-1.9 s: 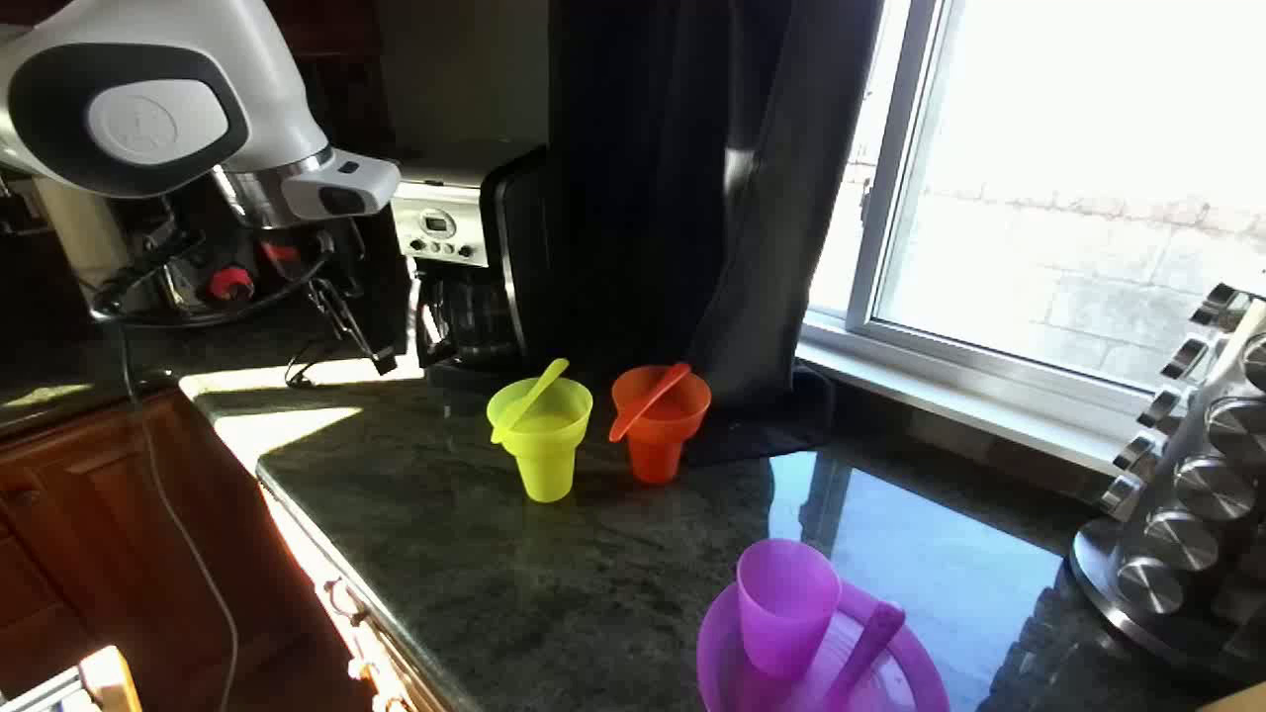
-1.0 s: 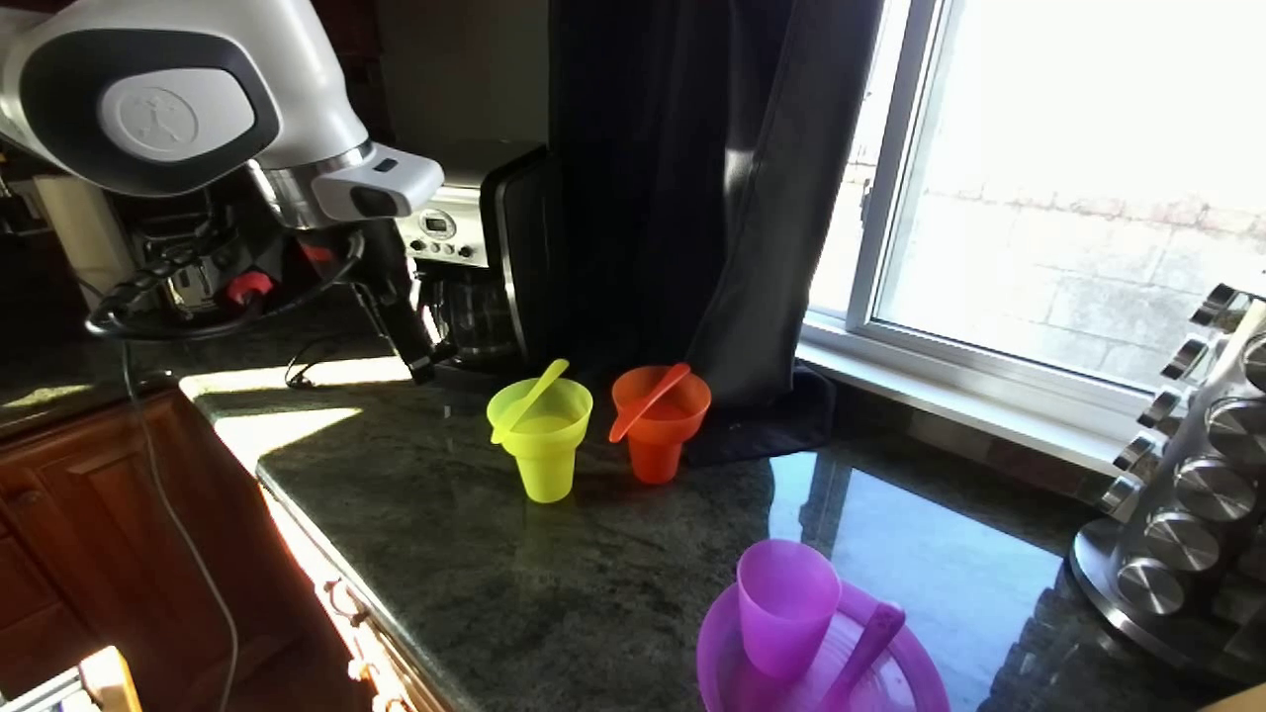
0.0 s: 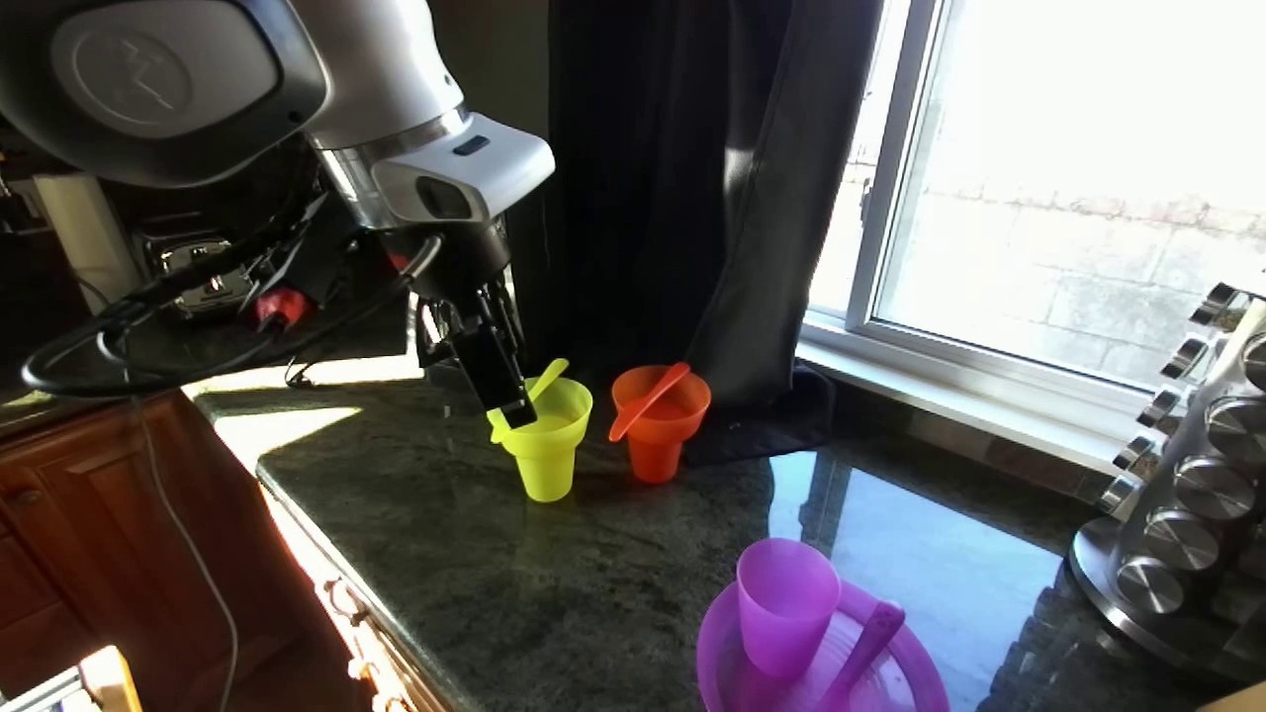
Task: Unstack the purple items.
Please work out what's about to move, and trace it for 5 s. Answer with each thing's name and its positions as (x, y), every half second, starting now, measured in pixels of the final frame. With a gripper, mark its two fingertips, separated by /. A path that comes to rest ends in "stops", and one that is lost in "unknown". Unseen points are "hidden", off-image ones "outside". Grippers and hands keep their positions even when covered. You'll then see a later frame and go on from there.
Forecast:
purple cup: (785, 605) (785, 605) (785, 605) (785, 605) (785, 605) (785, 605) (785, 605) (785, 605) (786, 605) (791, 603) (807, 566)
gripper: (527, 420)/(516, 358) (536, 424)/(530, 359) (638, 487)/(633, 404) (752, 524)/(684, 445) (820, 587)/(723, 504) (860, 634)/(755, 544) (886, 676)/(778, 578) (886, 680)/(786, 582) (859, 660)/(796, 599) (832, 628)/(824, 619) (852, 590)/(847, 586)

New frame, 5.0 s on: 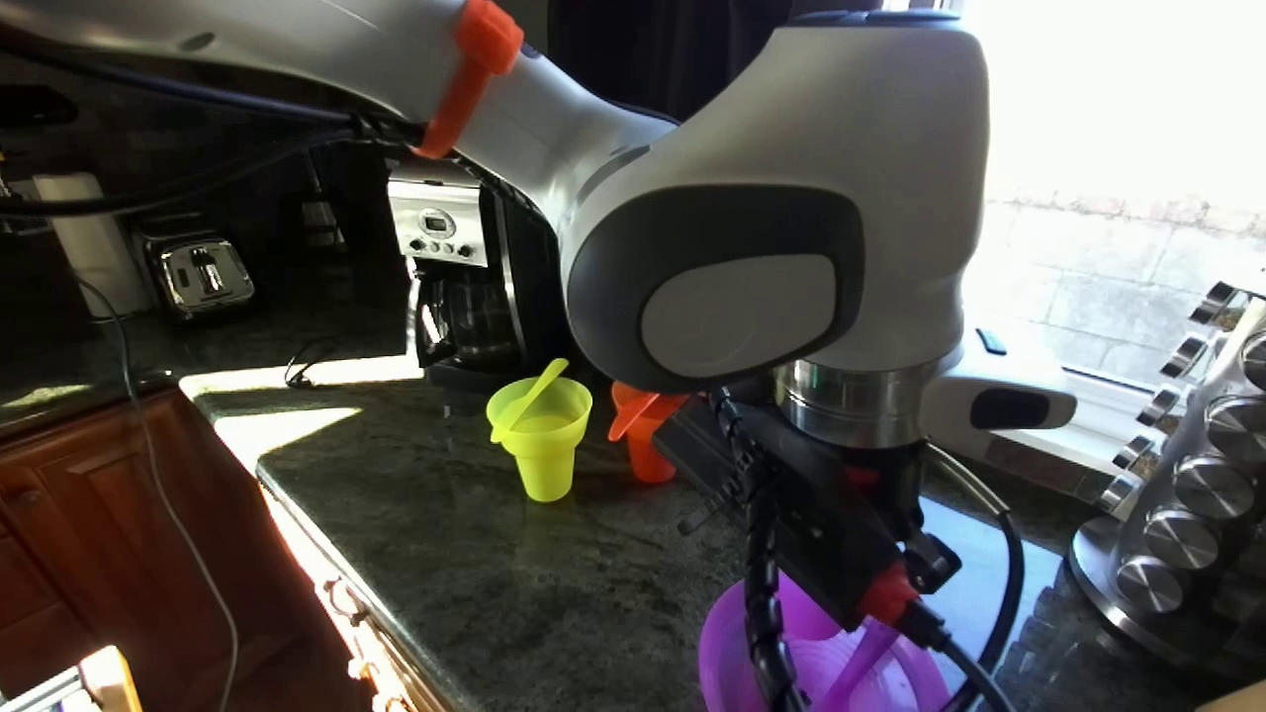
purple cup: (807, 566) (803, 505) (795, 452) (795, 448) (795, 448) (795, 447) (799, 455) (806, 473) stops
gripper: (852, 590)/(847, 586) (843, 522)/(839, 519) (826, 465)/(822, 462) (820, 467)/(817, 464) (824, 466)/(822, 463) (819, 465)/(817, 463) (820, 479)/(817, 476) (831, 487)/(828, 484) (851, 493)/(826, 466) (887, 507)/(830, 446) (899, 577)/(825, 499)

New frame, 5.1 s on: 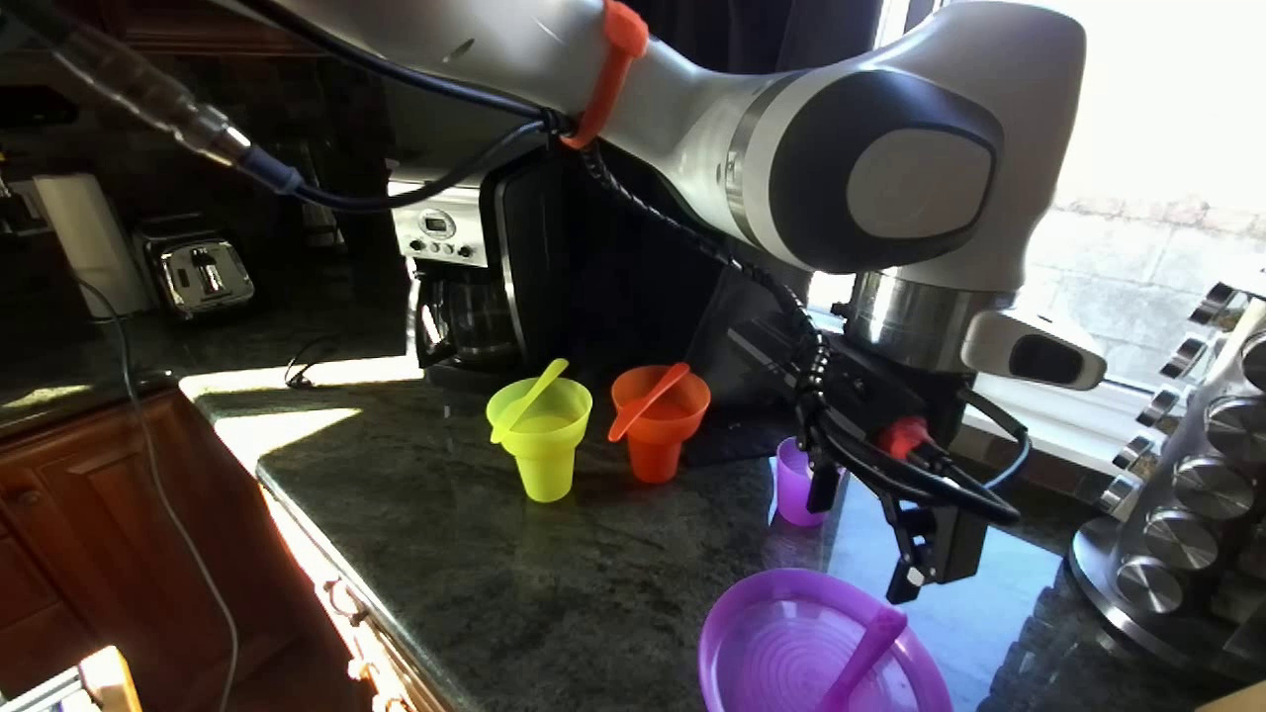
purple plastic knife: (855, 668) (855, 668) (855, 668) (855, 668) (855, 668) (855, 668) (855, 668) (855, 668) (847, 678) (852, 682) (849, 615)
gripper: (901, 599)/(822, 516) (895, 674)/(805, 580) outside/(814, 623) outside/(799, 619) (885, 709)/(798, 622) outside/(808, 637) (881, 710)/(812, 641) (879, 707)/(819, 647) (856, 690)/(839, 674) (875, 691)/(857, 673) (890, 600)/(873, 585)

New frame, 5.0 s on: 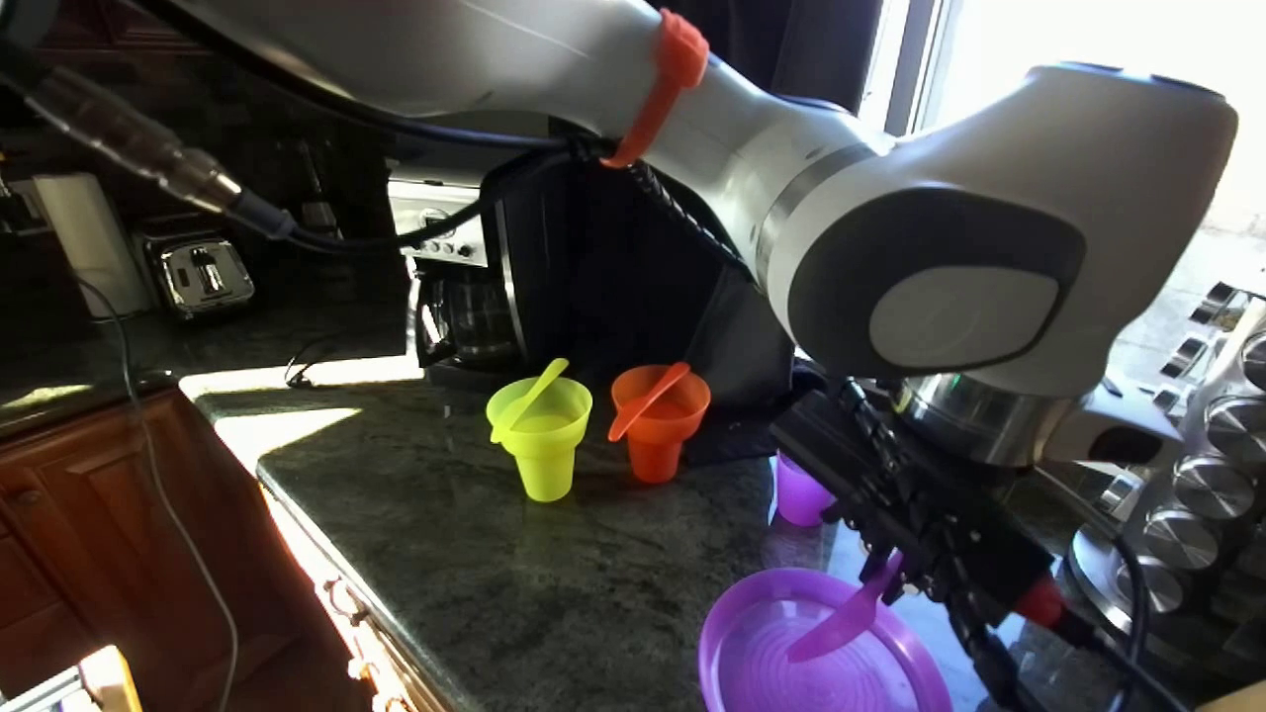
purple plastic knife: (849, 615) (867, 509) (892, 496) (898, 471) (894, 477) (894, 481) (894, 490) (895, 510) (892, 526) (868, 543) (868, 544)
gripper: (890, 600)/(873, 585) (903, 495)/(887, 484) (922, 488)/(905, 478) (908, 454)/(890, 450) (895, 459)/(878, 457) (900, 463)/(884, 462) (889, 468)/(874, 466) (897, 486)/(883, 485) (899, 502)/(877, 499) (938, 490)/(870, 482) (990, 470)/(897, 463)

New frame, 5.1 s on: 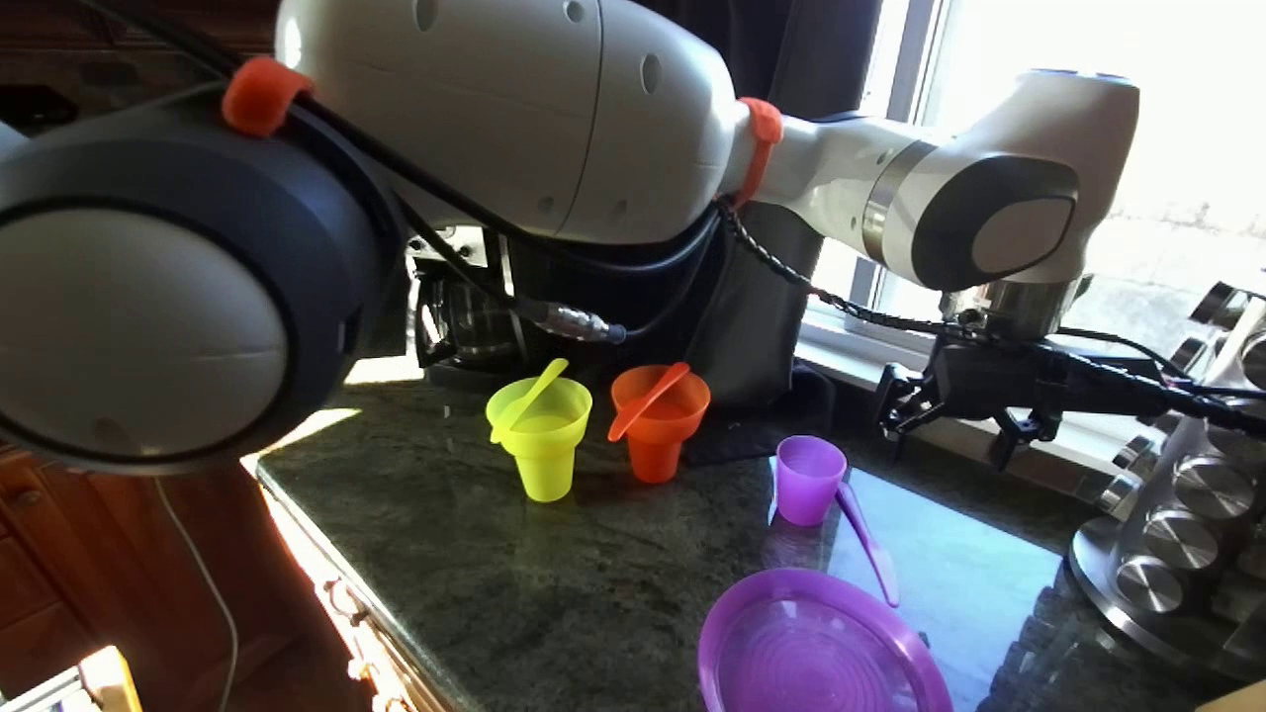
purple plate: (823, 674) (823, 674) (823, 674) (823, 674) (823, 674) (823, 674) (823, 674) (824, 674) (826, 661) (824, 634) (812, 614)
gripper: (994, 469)/(900, 461) (986, 473)/(882, 452) (984, 530)/(870, 493) (982, 611)/(856, 563) (1001, 658)/(867, 616) (993, 681)/(863, 642) (991, 687)/(867, 648) (1002, 688)/(880, 646) (967, 675)/(901, 652) (935, 649)/(927, 647) (920, 625)/(915, 623)

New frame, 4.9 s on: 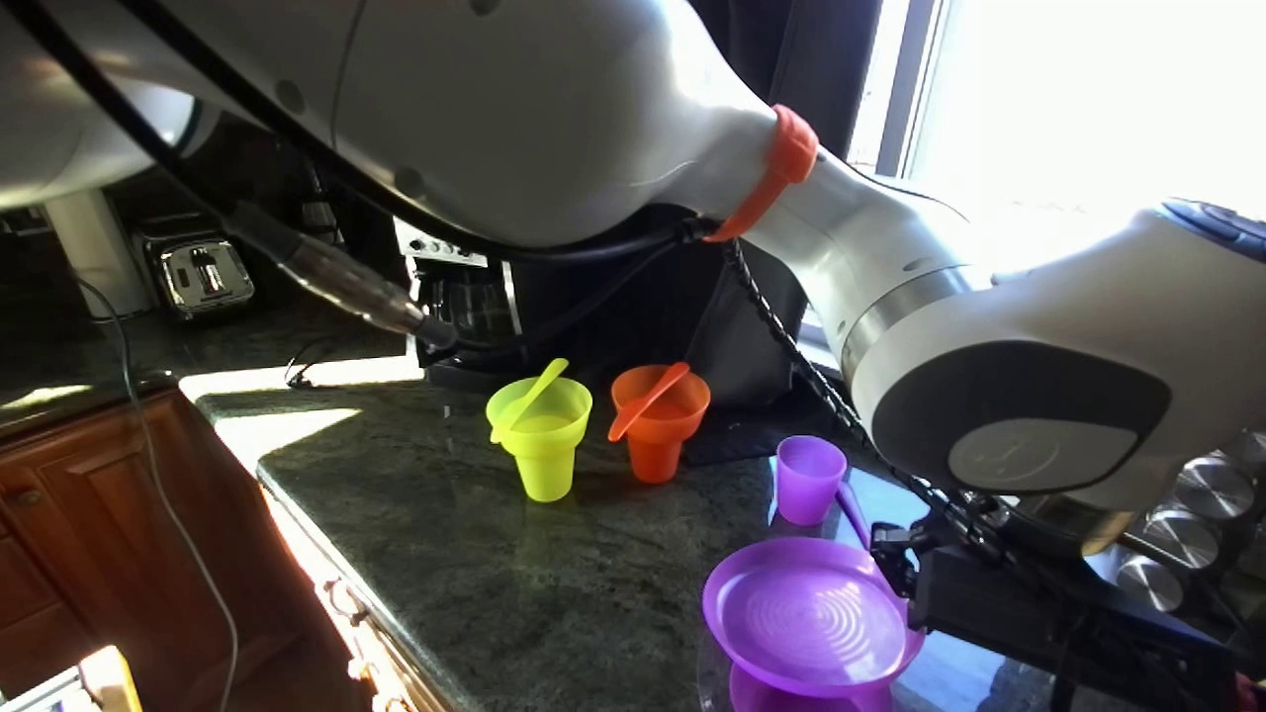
purple plate: (813, 615) (805, 603) (792, 591) (756, 572) (728, 578) (713, 579) (699, 581) (692, 590) stops
gripper: (921, 628)/(916, 626) (915, 617)/(910, 615) (895, 589)/(890, 588) (846, 556)/(842, 556) (816, 557)/(811, 557) (799, 557)/(795, 557) (783, 556)/(777, 556) (802, 555)/(758, 553) (857, 572)/(771, 570) (914, 599)/(820, 607) (924, 630)/(829, 643)

